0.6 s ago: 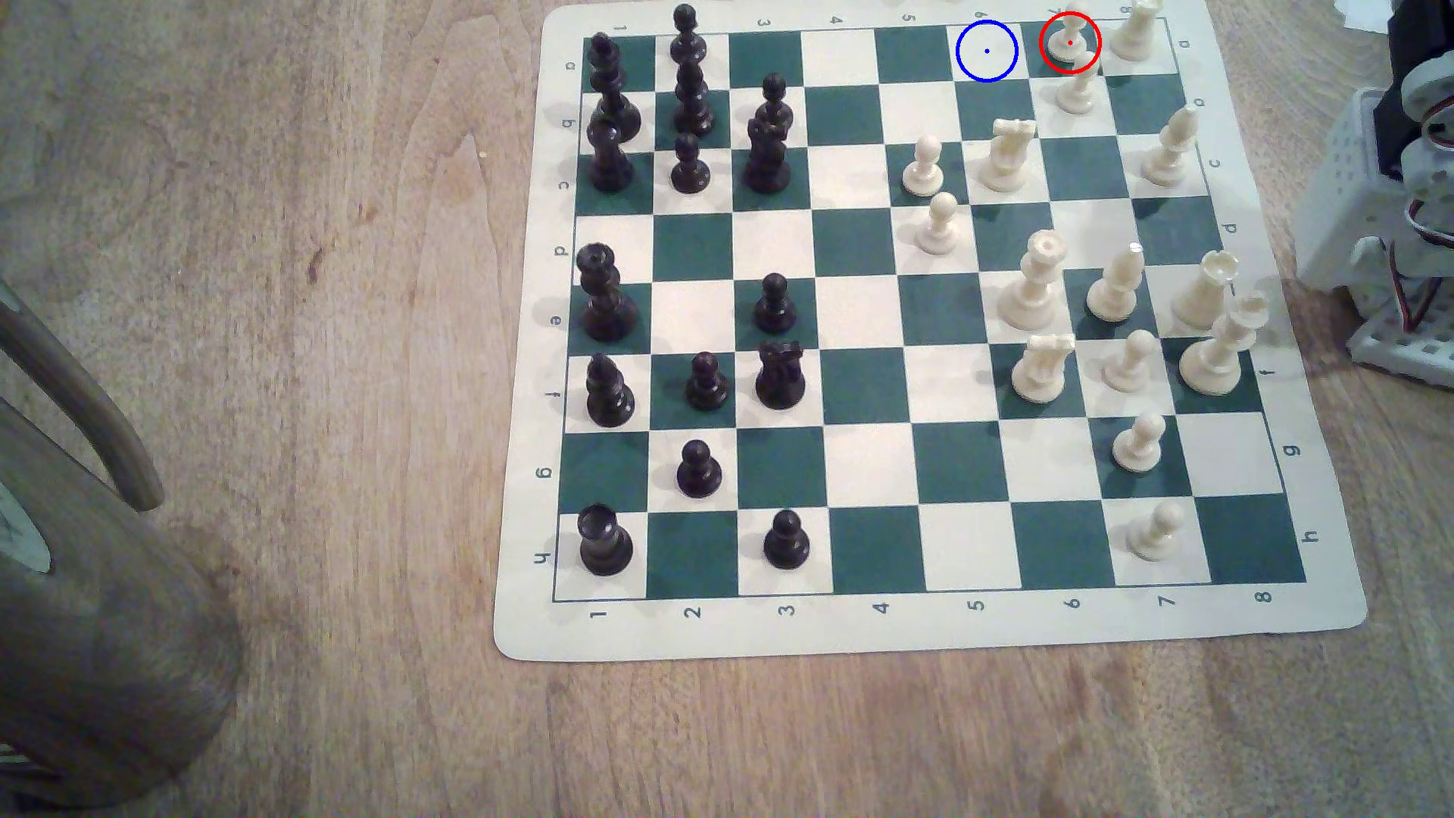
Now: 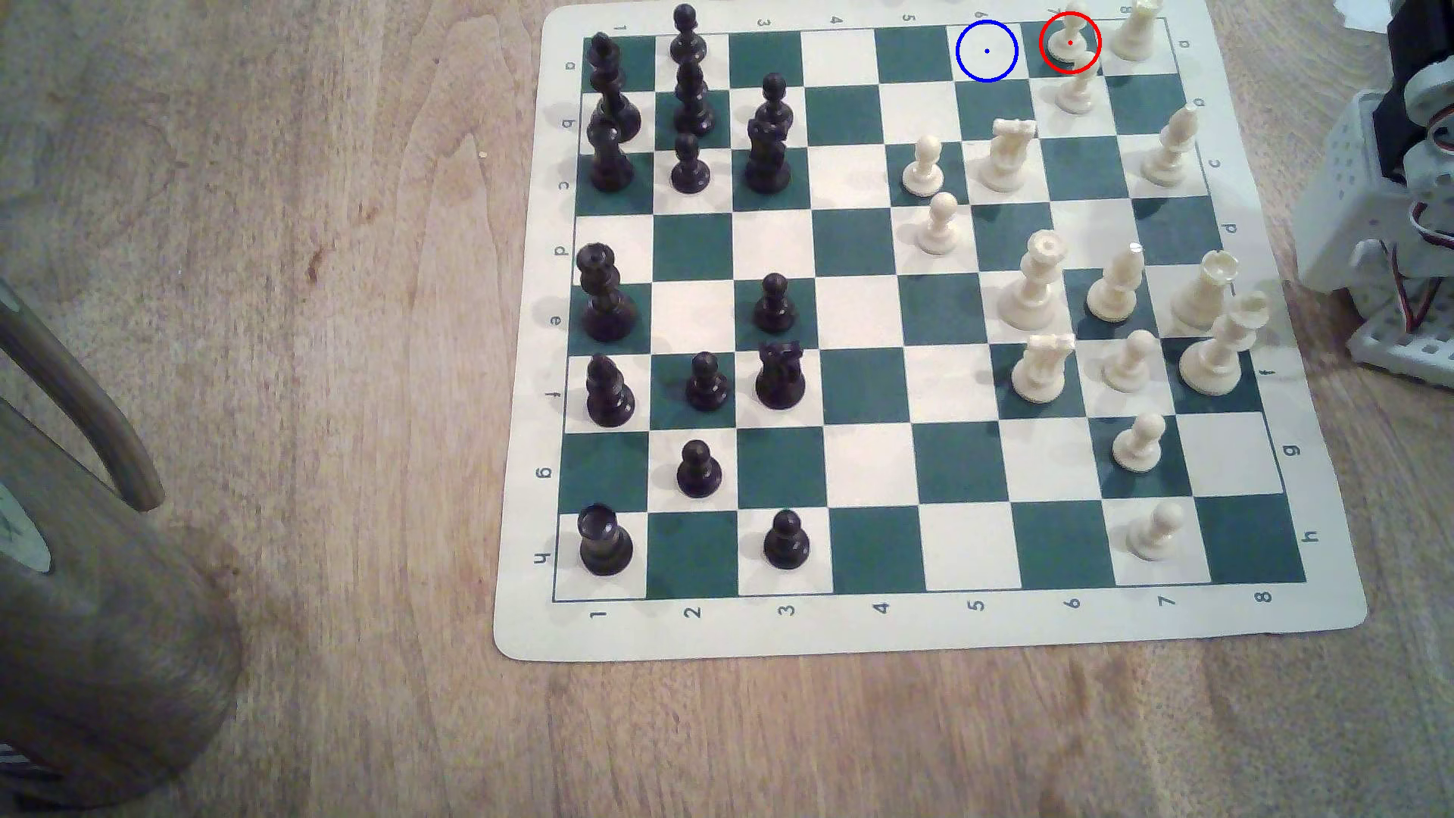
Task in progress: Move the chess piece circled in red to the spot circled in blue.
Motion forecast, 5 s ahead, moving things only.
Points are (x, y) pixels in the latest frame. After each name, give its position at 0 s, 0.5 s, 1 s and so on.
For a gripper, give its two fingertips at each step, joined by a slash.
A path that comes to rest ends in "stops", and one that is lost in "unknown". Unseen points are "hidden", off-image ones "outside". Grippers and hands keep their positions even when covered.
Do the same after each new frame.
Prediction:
gripper: outside outside outside outside outside outside outside/(1066, 11) outside/(1053, 14) outside/(1043, 18) (1079, 29)/(1056, 48) (1071, 21)/(1048, 40)

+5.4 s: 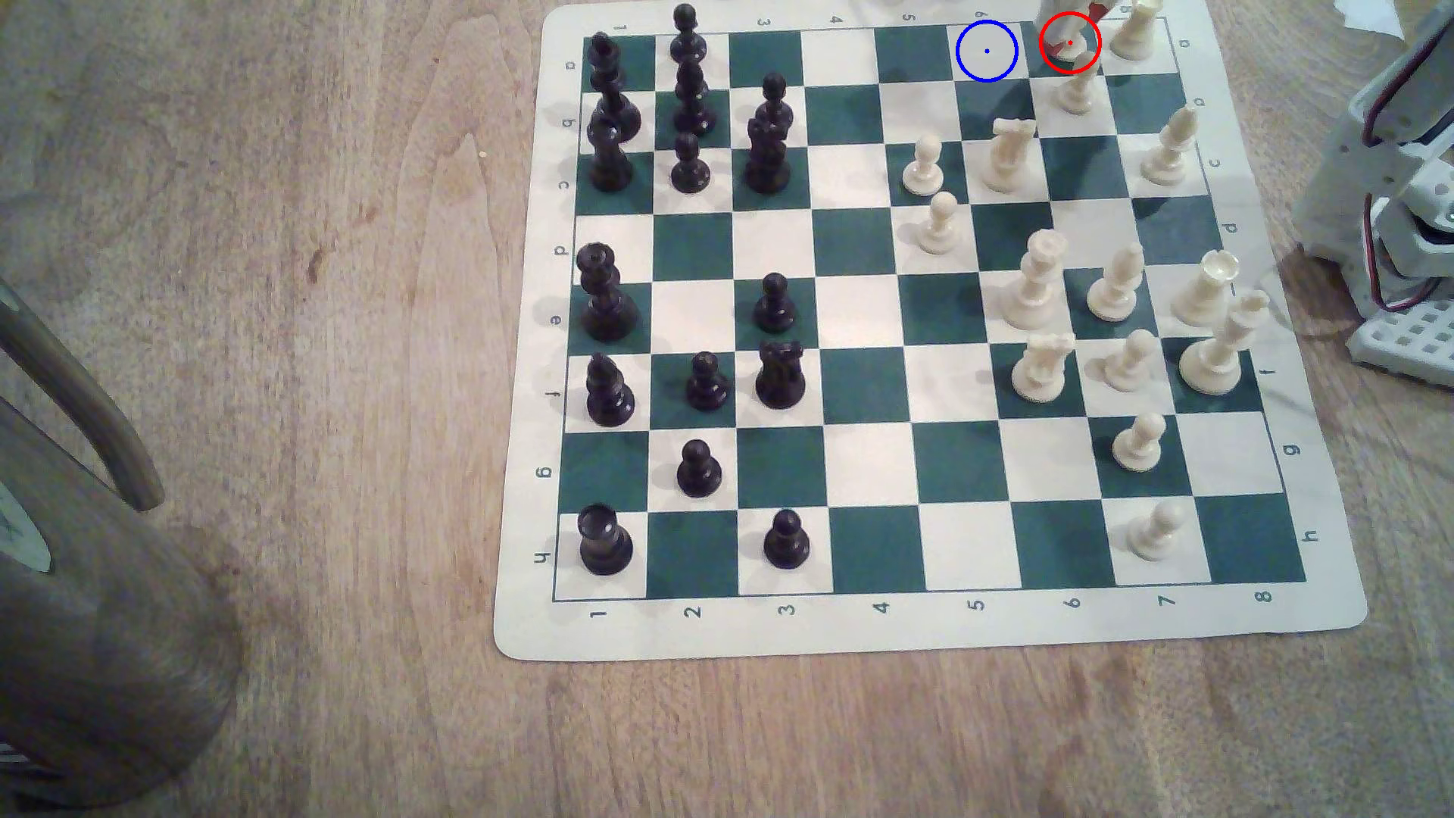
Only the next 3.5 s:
white pawn: (1070, 36) (1072, 30) hidden (993, 15) (991, 44) stops
gripper: (1071, 23)/(1051, 40) (1071, 18)/(1063, 25) outside (998, 21)/(991, 28) (993, 49)/(986, 56) (990, 30)/(983, 37) (988, 35)/(982, 42) (995, 3)/(943, 50)

